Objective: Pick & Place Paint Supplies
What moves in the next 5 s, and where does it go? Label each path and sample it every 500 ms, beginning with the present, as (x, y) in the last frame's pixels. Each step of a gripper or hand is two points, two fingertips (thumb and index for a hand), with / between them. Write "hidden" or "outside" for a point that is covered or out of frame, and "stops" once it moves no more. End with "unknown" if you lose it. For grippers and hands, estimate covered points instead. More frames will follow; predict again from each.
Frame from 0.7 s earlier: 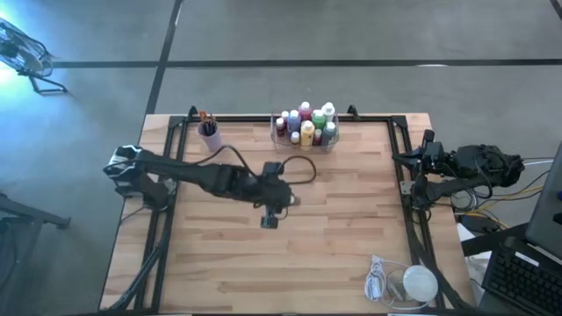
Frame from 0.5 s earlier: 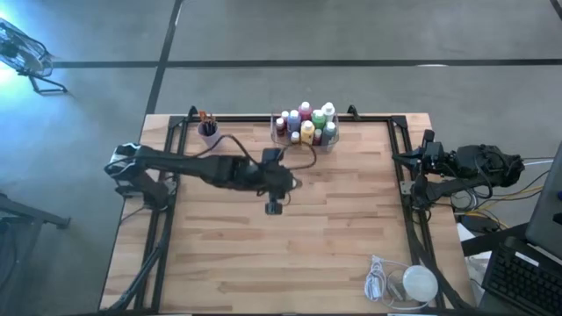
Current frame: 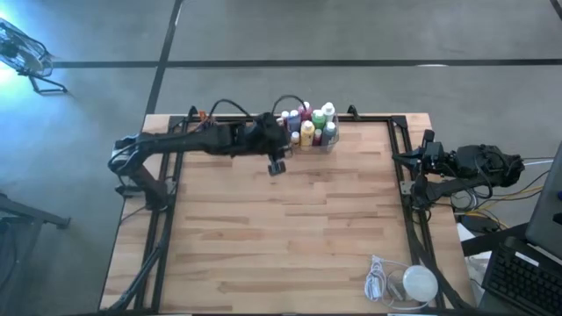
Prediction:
small dark paint bottle with white cap: (287, 148) (285, 142) stops
human hand: outside outside outside outside (248, 310)/(234, 309) (249, 309)/(237, 307) (250, 308)/(242, 303) (251, 307)/(245, 300) outside outside outside
robot's left gripper: (287, 141)/(289, 149) (280, 125)/(283, 132) (281, 123)/(283, 130) (280, 126)/(283, 132) (281, 129)/(284, 135) (281, 131)/(284, 136) (281, 132)/(285, 138) (281, 130)/(285, 138) (281, 119)/(285, 127) (274, 108)/(277, 115) (247, 94)/(250, 102)

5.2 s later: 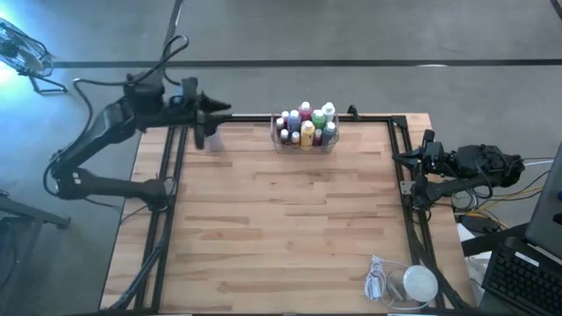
robot's left gripper: (232, 104)/(234, 113) (234, 140)/(234, 149) (232, 161)/(231, 170) (223, 176)/(222, 185) (221, 181)/(220, 190) (226, 187)/(224, 195) stops
robot's right gripper: (391, 158)/(391, 157) (391, 158)/(391, 157) (391, 157)/(391, 157) (391, 158)/(391, 157) (391, 158)/(391, 157) (391, 158)/(391, 157) (391, 157)/(391, 157) (382, 146)/(382, 146) (365, 165)/(365, 165) (362, 171)/(362, 171) (359, 174)/(359, 174)

